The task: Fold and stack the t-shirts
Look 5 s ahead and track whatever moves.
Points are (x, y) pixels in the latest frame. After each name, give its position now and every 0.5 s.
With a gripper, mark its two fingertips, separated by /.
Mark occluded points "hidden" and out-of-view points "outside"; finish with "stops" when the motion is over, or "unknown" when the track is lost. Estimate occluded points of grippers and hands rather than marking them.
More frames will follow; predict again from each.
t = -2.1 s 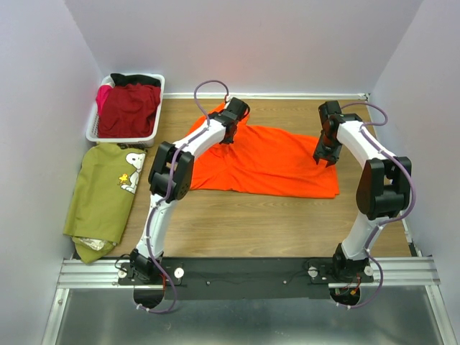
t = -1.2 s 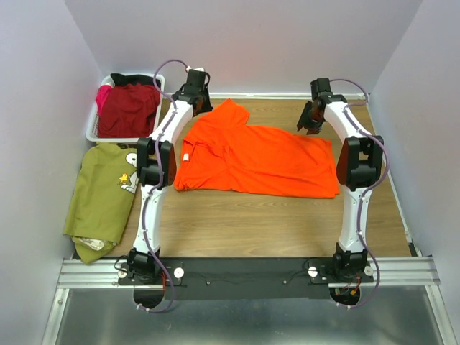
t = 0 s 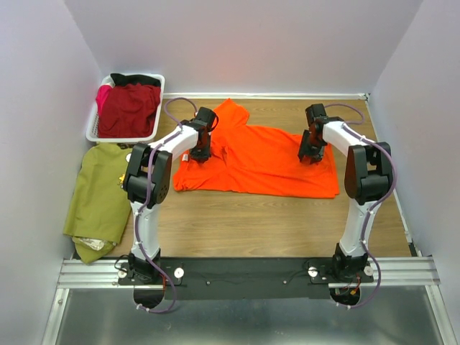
orange t-shirt: (252, 158) (251, 168) (253, 176) stops
robot's left gripper: (199, 161)/(204, 161) (193, 175)/(197, 175) (194, 187)/(199, 187) (206, 133)/(211, 133) (213, 119)/(224, 120) (211, 113)/(226, 114) (217, 121)/(231, 121) (222, 121)/(226, 121) (223, 119)/(223, 119) (217, 114)/(224, 114) (218, 113)/(225, 113)
robot's right gripper: (301, 160)/(311, 163) (304, 170)/(314, 172) (308, 179)/(318, 182) (310, 154)/(320, 157) (308, 150)/(318, 153) (307, 152)/(318, 155) stops

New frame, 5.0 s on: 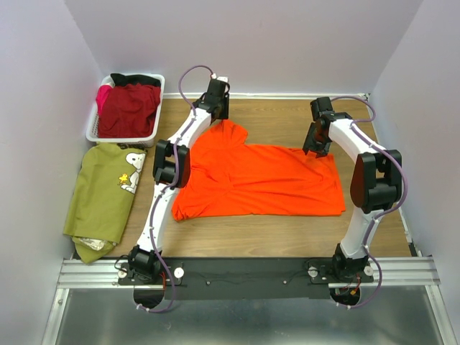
orange t-shirt: (254, 178) (254, 178) (254, 178) (250, 168) stops
robot's left gripper: (218, 113)/(226, 114) (221, 119)/(224, 119) (222, 116)/(222, 116) (215, 96)/(215, 96) (216, 103)/(216, 103) stops
robot's right gripper: (306, 153)/(317, 156) (307, 153)/(317, 156) (310, 153)/(321, 156) (325, 153)/(335, 157) (324, 146)/(333, 150) (325, 149)/(325, 149) (329, 144)/(329, 144) (325, 142)/(335, 146) (320, 148)/(330, 152) (322, 151)/(326, 153) (327, 151)/(327, 151)

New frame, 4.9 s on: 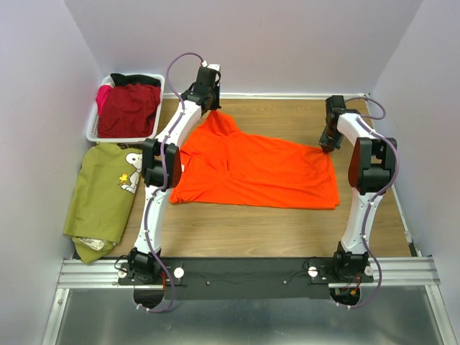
robot's left gripper: (214, 103)/(214, 103) (211, 90)/(211, 90) (204, 101)/(204, 101) (197, 127)/(197, 127) (193, 144)/(193, 144) (190, 169)/(193, 168) (185, 157)/(190, 157) (193, 148)/(197, 147) (197, 153)/(200, 153) (197, 154)/(200, 154) (198, 157)/(201, 156)
robot's right gripper: (326, 151)/(326, 151) (332, 141)/(332, 141) (336, 138)/(336, 138) (334, 163)/(334, 163) (334, 163)/(334, 163) (330, 176)/(340, 180) (334, 158)/(344, 163) (325, 161)/(333, 165) (323, 175)/(331, 179) (324, 183)/(332, 187) (323, 165)/(330, 169)

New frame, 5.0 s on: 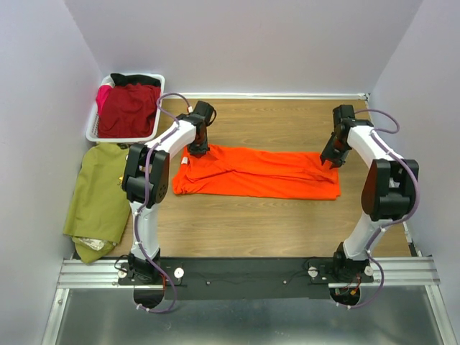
robot's left gripper: (198, 156)/(201, 156) (194, 169)/(197, 169) (192, 174)/(195, 173) (189, 152)/(192, 152) (198, 155)/(200, 154) (199, 164)/(200, 164) (199, 164)/(200, 164) (198, 164)/(200, 163) (197, 162)/(198, 162) (192, 157)/(193, 157) (207, 179)/(207, 179)
robot's right gripper: (323, 164)/(331, 167) (321, 187)/(329, 190) (328, 176)/(335, 179) (337, 148)/(344, 151) (260, 142)/(268, 142) (225, 159)/(232, 158) (217, 175)/(223, 173) (241, 194)/(247, 191) (251, 186)/(259, 183) (281, 147)/(289, 148) (292, 150)/(300, 151)

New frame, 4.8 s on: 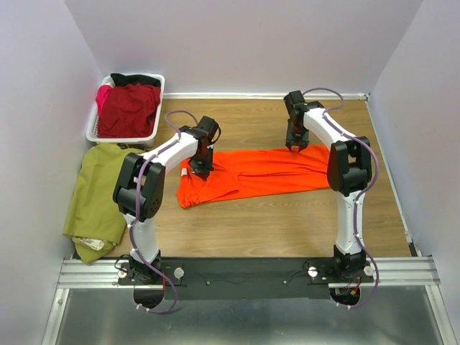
orange t-shirt: (257, 173) (256, 169) (257, 152) (262, 145) (261, 149) (254, 159) (249, 167) stops
robot's left gripper: (206, 178)/(206, 178) (206, 171)/(206, 171) (210, 137)/(210, 137) (220, 118)/(222, 117) (219, 92)/(222, 90) (213, 83)/(217, 82) (215, 102)/(220, 101) (229, 137)/(234, 136) (222, 137)/(227, 136) (214, 122)/(221, 120) (217, 123)/(228, 120)
robot's right gripper: (290, 150)/(298, 150) (294, 153)/(302, 154) (299, 143)/(308, 144) (297, 166)/(306, 166) (290, 182)/(299, 183) (261, 201)/(269, 200) (256, 202)/(264, 200) (265, 173)/(275, 171) (273, 180)/(283, 178) (271, 183)/(281, 181) (259, 166)/(275, 162)

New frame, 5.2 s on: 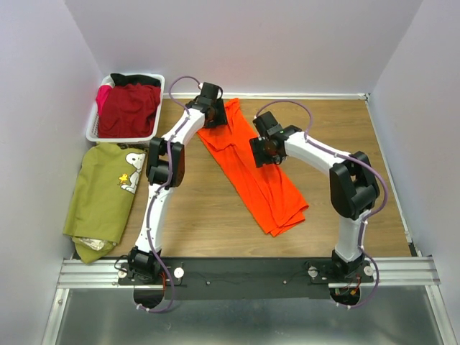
orange t-shirt: (249, 167) (248, 174) (242, 181) (241, 183) (244, 179) stops
robot's left gripper: (215, 125)/(226, 122) (209, 119)/(221, 116) (212, 125)/(224, 123) (221, 128)/(233, 127) (242, 116)/(256, 113) (218, 79)/(236, 78) (194, 164)/(214, 163) (200, 200)/(220, 199) (211, 222)/(230, 221) (217, 221)/(236, 218) (218, 226)/(237, 222)
robot's right gripper: (258, 167)/(274, 162) (261, 189)/(275, 185) (243, 206)/(257, 200) (239, 190)/(254, 185) (247, 179)/(263, 174) (256, 185)/(270, 181) (259, 200)/(271, 197) (260, 216)/(271, 214) (254, 227)/(265, 225) (248, 231)/(259, 229) (256, 236)/(266, 235)

